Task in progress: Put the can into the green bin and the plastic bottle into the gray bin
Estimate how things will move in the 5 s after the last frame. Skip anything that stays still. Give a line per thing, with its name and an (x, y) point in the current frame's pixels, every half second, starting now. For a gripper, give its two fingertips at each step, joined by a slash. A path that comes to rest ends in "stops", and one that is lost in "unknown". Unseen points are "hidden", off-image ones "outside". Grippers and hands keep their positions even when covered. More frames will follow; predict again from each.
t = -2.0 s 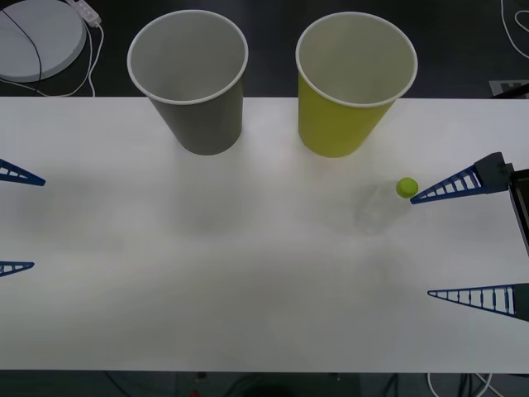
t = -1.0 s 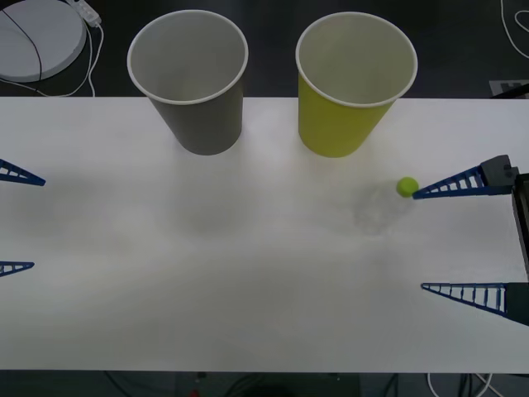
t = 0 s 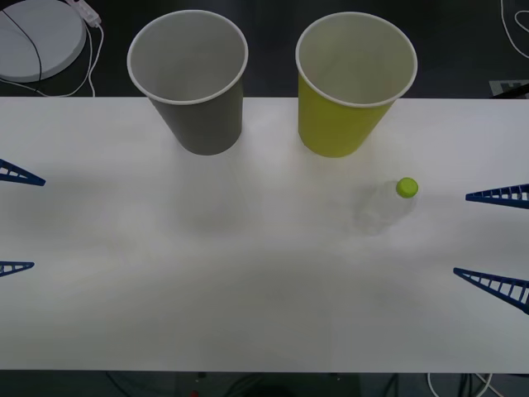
robot's right gripper: (458, 270)/(468, 201) (491, 268)/(510, 205) (514, 273)/outside (498, 280)/(523, 228) (476, 275)/(500, 225) (449, 259)/(475, 212) (431, 251)/(457, 205) (413, 244)/(439, 199) (398, 240)/(423, 195) (382, 231)/(408, 188) (369, 222)/(396, 180)

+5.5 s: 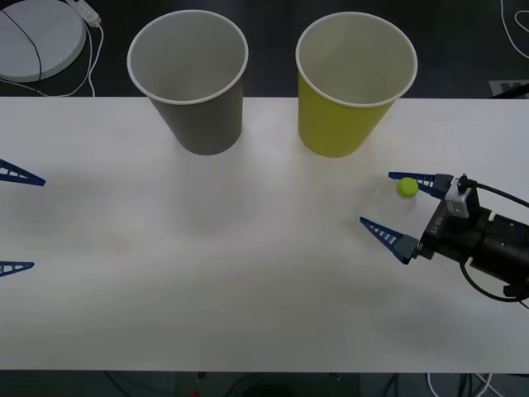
clear plastic bottle with green cap: (385, 207) (385, 207) (384, 208) (383, 208) (389, 207) (406, 201) (429, 195) (437, 193) (421, 183) (396, 168) (385, 150)
robot's right gripper: (361, 220)/(388, 178) (359, 219)/(385, 177) (369, 203)/(376, 192) (370, 201)/(374, 195) (376, 200)/(379, 193) (391, 191)/(395, 184) (417, 185)/(422, 177) (426, 184)/(430, 176) (399, 169)/(403, 161) (372, 154)/(376, 146) (356, 135)/(361, 127)

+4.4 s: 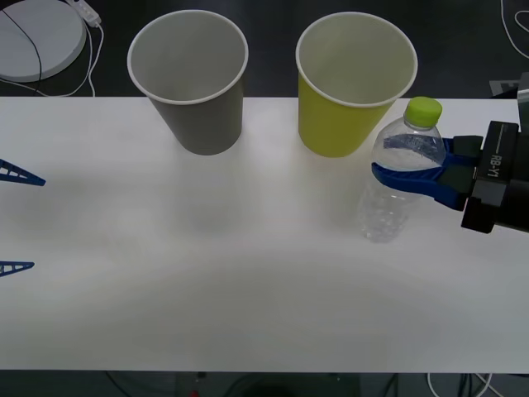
clear plastic bottle with green cap: (398, 172) (387, 153) (363, 127) (323, 99) (289, 71) (264, 46) (247, 24) (230, 15) (207, 10) (187, 6) (176, 4)
robot's right gripper: (375, 158)/(380, 150) (359, 138)/(364, 131) (334, 115)/(339, 107) (291, 86)/(296, 79) (256, 58)/(262, 52) (230, 40)/(236, 35) (213, 4)/(219, 1) outside outside outside outside

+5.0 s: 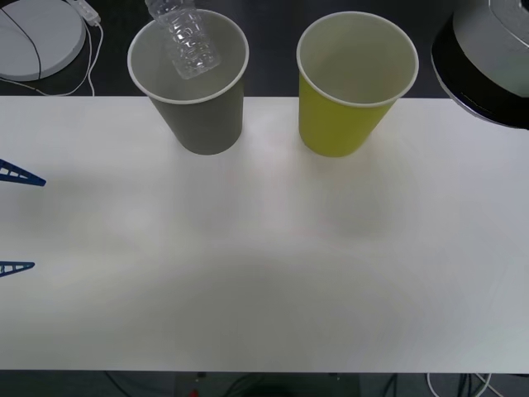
clear plastic bottle with green cap: (176, 4) (174, 4) (197, 52) (207, 92) (192, 102) (189, 99) (186, 97) stops
robot's right gripper: outside outside outside outside outside (138, 6)/outside (155, 19)/outside (182, 36)/(222, 5) (214, 51)/(246, 17) (253, 73)/(279, 33) (295, 109)/(312, 59)

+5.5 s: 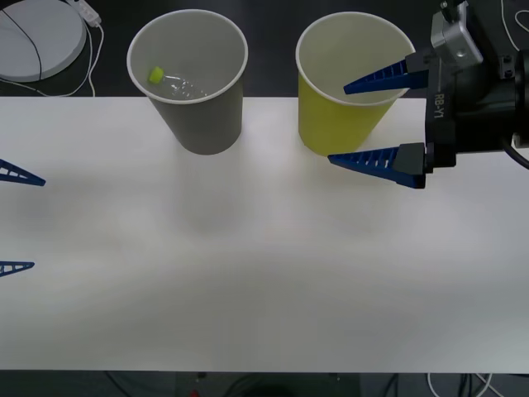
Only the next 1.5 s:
robot's right gripper: (335, 160)/(348, 95) (367, 206)/(374, 133) (394, 245)/(390, 165) (403, 258)/(397, 176)

